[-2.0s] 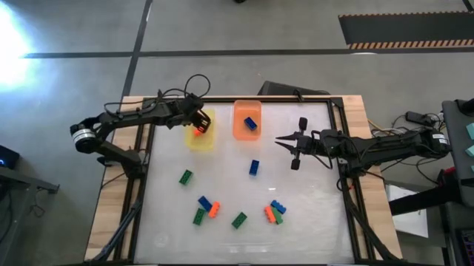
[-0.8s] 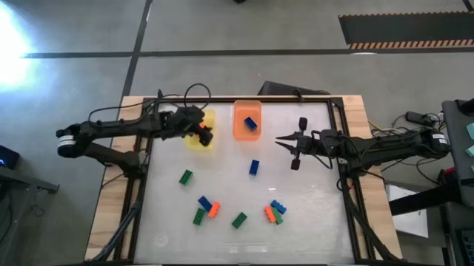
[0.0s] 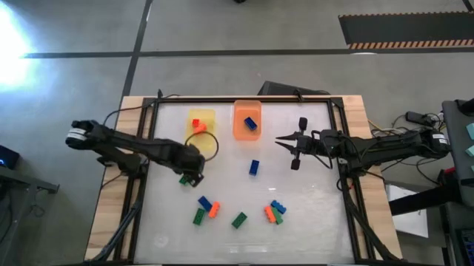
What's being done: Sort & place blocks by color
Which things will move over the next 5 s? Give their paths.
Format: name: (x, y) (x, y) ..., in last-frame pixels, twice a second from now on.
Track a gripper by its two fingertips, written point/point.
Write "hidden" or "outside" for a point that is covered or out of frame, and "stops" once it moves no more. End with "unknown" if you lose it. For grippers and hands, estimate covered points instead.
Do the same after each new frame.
green block: (186, 177) hidden hidden hidden hidden (219, 161) (229, 161) (238, 162) (241, 161) (243, 159) (244, 159)
robot's left gripper: (186, 166)/(194, 174) (183, 175)/(190, 183) (181, 171)/(189, 179) (181, 173)/(188, 180) (183, 173)/(187, 177) (220, 159)/(222, 166) (241, 159)/(242, 167) (240, 159)/(240, 167) (244, 158)/(245, 166) stops
robot's right gripper: (275, 141)/(275, 139) (275, 141)/(275, 139) (275, 141)/(275, 139) (275, 141)/(275, 139) (275, 141)/(275, 139) (270, 154)/(270, 152) (256, 165)/(255, 162) (244, 166)/(243, 155) (240, 166)/(239, 151) (239, 162)/(239, 155) (239, 163)/(239, 156)

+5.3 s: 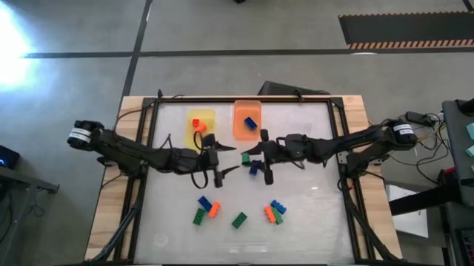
green block: (245, 158) hidden hidden hidden hidden hidden hidden hidden (297, 131) stops
robot's left gripper: (236, 149)/(239, 165) (223, 138)/(229, 153) (223, 138)/(229, 152) (222, 138)/(228, 152) (222, 138)/(228, 152) (221, 138)/(228, 152) (214, 144)/(221, 156) (215, 144)/(222, 156) stops
robot's right gripper: (242, 161)/(241, 155) (272, 149)/(274, 144) (292, 133)/(294, 128) (296, 128)/(297, 123) (294, 129)/(295, 123) (294, 130)/(296, 123) (291, 131)/(293, 126) (285, 170)/(287, 165) (288, 204)/(290, 199) (284, 212)/(289, 205) (282, 213)/(286, 205)

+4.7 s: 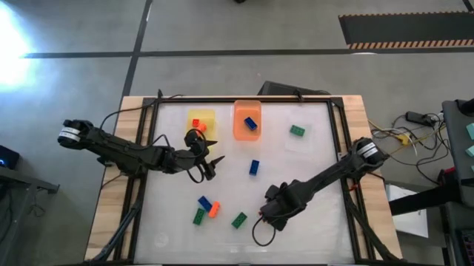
blue block: hidden hidden hidden hidden hidden (255, 172) (252, 166) (252, 166) (252, 166) (249, 158) (244, 137)
robot's left gripper: (217, 142)/(224, 155) (217, 142)/(224, 155) (217, 142)/(224, 155) (219, 143)/(225, 156) (228, 152)/(230, 168) (233, 156)/(233, 172) (247, 156)/(248, 173) (255, 159)/(255, 173) (255, 163)/(255, 168) (253, 157)/(253, 162) (243, 132)/(245, 136)
robot's right gripper: (283, 212)/(288, 204) (282, 213)/(286, 205) (280, 212)/(284, 204) (283, 206)/(285, 203) (273, 185)/(275, 181) (251, 175)/(252, 171) (250, 169)/(251, 165) (250, 169)/(251, 165) (250, 170)/(251, 164) (257, 168)/(259, 156) (276, 162)/(278, 150)

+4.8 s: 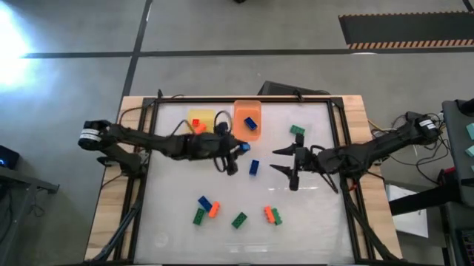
blue block: (244, 148) (244, 120) (244, 119) (245, 119) (246, 119) (244, 117) stops
robot's left gripper: (248, 143)/(249, 147) (246, 115)/(247, 119) (253, 105)/(255, 109) (245, 104)/(248, 107) (246, 104)/(248, 106) (246, 103)/(249, 106) (247, 99)/(252, 105) (250, 123)/(254, 132) (234, 162)/(235, 172) (232, 164)/(233, 174) (230, 161)/(231, 171)
robot's right gripper: (270, 164)/(272, 153) (280, 161)/(281, 150) (281, 161)/(283, 149) (281, 161)/(283, 149) (281, 161)/(283, 149) (281, 161)/(283, 149) (281, 161)/(283, 149) (281, 161)/(283, 150) (278, 162)/(279, 151) (263, 179)/(264, 167) (255, 197)/(253, 186)

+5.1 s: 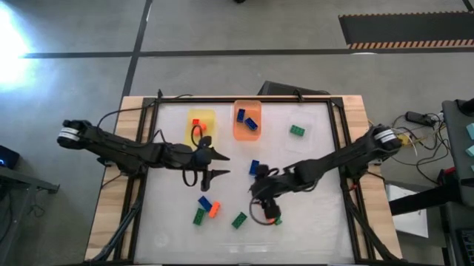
green block: (239, 220) (239, 220) (239, 220) (239, 220) (239, 220) (239, 220) (239, 220) (238, 219) (249, 188) hidden hidden
robot's right gripper: (252, 203)/(250, 191) (246, 218)/(241, 208) (245, 223)/(239, 214) (244, 222)/(238, 213) (244, 222)/(238, 213) (244, 222)/(238, 213) (243, 221)/(238, 214) (242, 220)/(238, 215) (254, 190)/(251, 184) (278, 149)/(278, 143) (299, 135)/(300, 130)

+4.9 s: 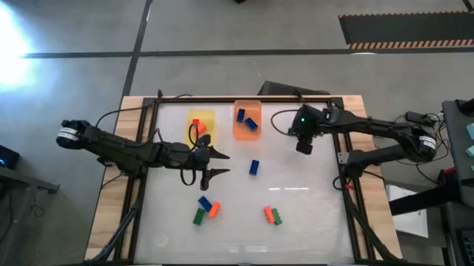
robot's left gripper: (230, 158)/(230, 169) (230, 158)/(230, 169) (230, 158)/(230, 169) (229, 156)/(231, 166) (235, 160)/(237, 168) (241, 165)/(245, 173) (251, 164)/(256, 171) (251, 163)/(257, 170) (254, 161)/(260, 167) (252, 161)/(260, 168) (250, 161)/(260, 170)
robot's right gripper: (297, 136)/(299, 131) (300, 139)/(301, 134) (299, 140)/(301, 133) (292, 134)/(295, 128) (281, 138)/(283, 132) (273, 156)/(274, 149) (279, 155)/(279, 148) (286, 153)/(286, 147) stops

